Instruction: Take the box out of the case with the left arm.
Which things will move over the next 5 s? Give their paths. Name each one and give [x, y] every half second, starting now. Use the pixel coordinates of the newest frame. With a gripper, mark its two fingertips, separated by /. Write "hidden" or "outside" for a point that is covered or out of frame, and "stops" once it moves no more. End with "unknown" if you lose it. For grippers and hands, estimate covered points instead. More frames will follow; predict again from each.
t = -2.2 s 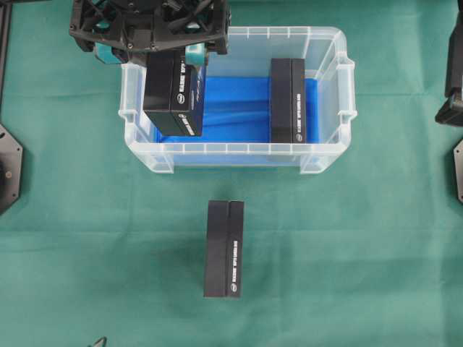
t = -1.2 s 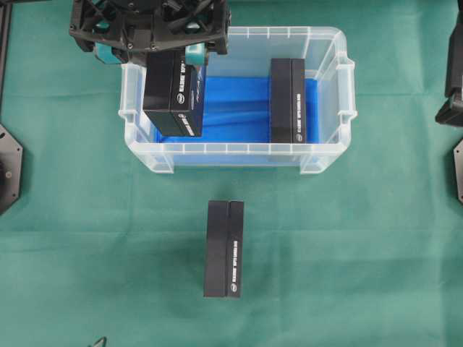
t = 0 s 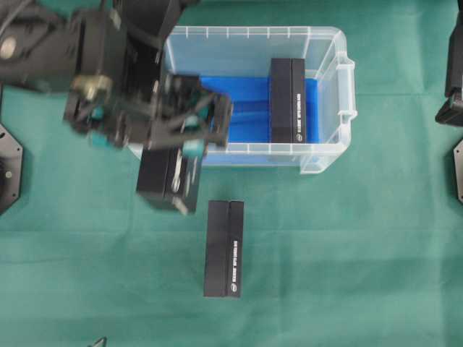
black RealSense box: [171, 158] [143, 237] [135, 231] [137, 232] [146, 238] [155, 245] stops
robot's left gripper: [150, 133]/[191, 137] [120, 225]/[164, 227] [111, 223]/[154, 225] [119, 226]/[157, 227] [130, 232]/[163, 233] [141, 243]/[172, 244] [133, 245]/[180, 247] [132, 245]/[181, 247] [115, 233]/[166, 234] [105, 230]/[156, 231] [36, 224]/[86, 230]

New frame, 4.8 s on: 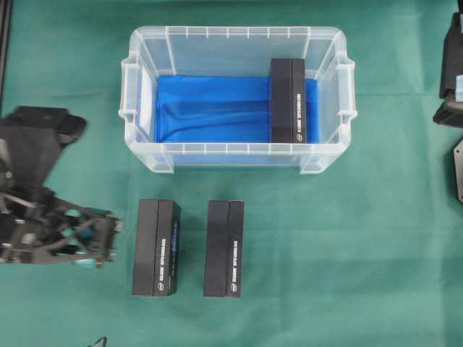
robot's left gripper: [61, 231]/[111, 236] [23, 215]/[74, 220] [6, 152]/[56, 152] [1, 87]/[51, 88] [0, 84]/[50, 85] [20, 83]/[68, 85] [105, 70]/[154, 74] [197, 70]/[246, 75] [248, 78]/[296, 84] [267, 81]/[315, 87] [270, 79]/[318, 84]
robot's right gripper: [435, 121]/[435, 119] [435, 121]/[436, 118] [438, 121]/[438, 119] [443, 122]/[444, 119] stops

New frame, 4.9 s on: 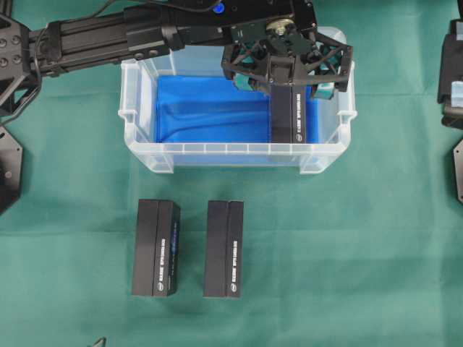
robot's left gripper: [270, 79]/[317, 84] [270, 79]/[318, 83] [270, 80]/[318, 83] [270, 82]/[317, 85] [271, 85]/[318, 88] [268, 89]/[313, 92] [268, 94]/[313, 98] [269, 100]/[311, 103] [263, 106]/[305, 108] [269, 108]/[299, 109] [276, 105]/[307, 106]

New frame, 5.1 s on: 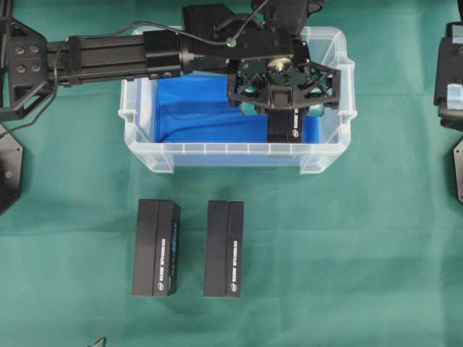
black RealSense box: [286, 103] [290, 95] [293, 87] [291, 84] [291, 84] [291, 84] [291, 82] [291, 83] [290, 112] [291, 184] [285, 233]
robot's left gripper: [275, 103]/[307, 104] [277, 84]/[312, 85] [280, 68]/[319, 68] [277, 64]/[317, 65] [277, 64]/[317, 65] [277, 64]/[317, 65] [277, 63]/[316, 63] [277, 62]/[316, 63] [278, 88]/[318, 90] [280, 163]/[322, 168] [271, 222]/[314, 228]

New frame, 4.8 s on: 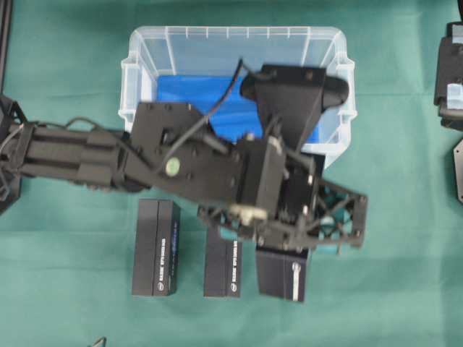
black RealSense box: [288, 233] [281, 233] [278, 240] [278, 250] [275, 251] [272, 253] [275, 258] stops
robot's left gripper: [273, 212]/[316, 218] [263, 217]/[306, 222] [265, 229]/[301, 232] [266, 242]/[300, 244] [258, 241]/[290, 245] [257, 246]/[298, 253] [255, 244]/[303, 251] [257, 232]/[307, 238] [265, 222]/[321, 230] [262, 220]/[317, 227] [199, 219]/[249, 227]

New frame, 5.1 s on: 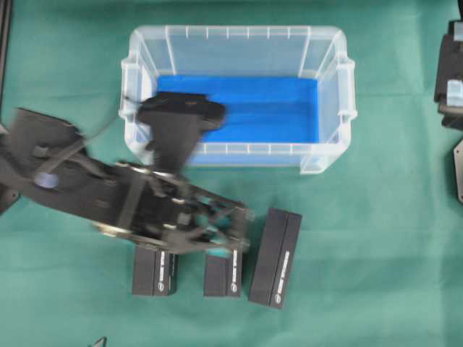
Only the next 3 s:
robot's left gripper: [179, 218]/[229, 224] [79, 226]/[127, 231] [49, 224]/[96, 231] [36, 177]/[85, 180] [33, 105]/[80, 106] [26, 71]/[74, 71] [27, 71]/[74, 71]

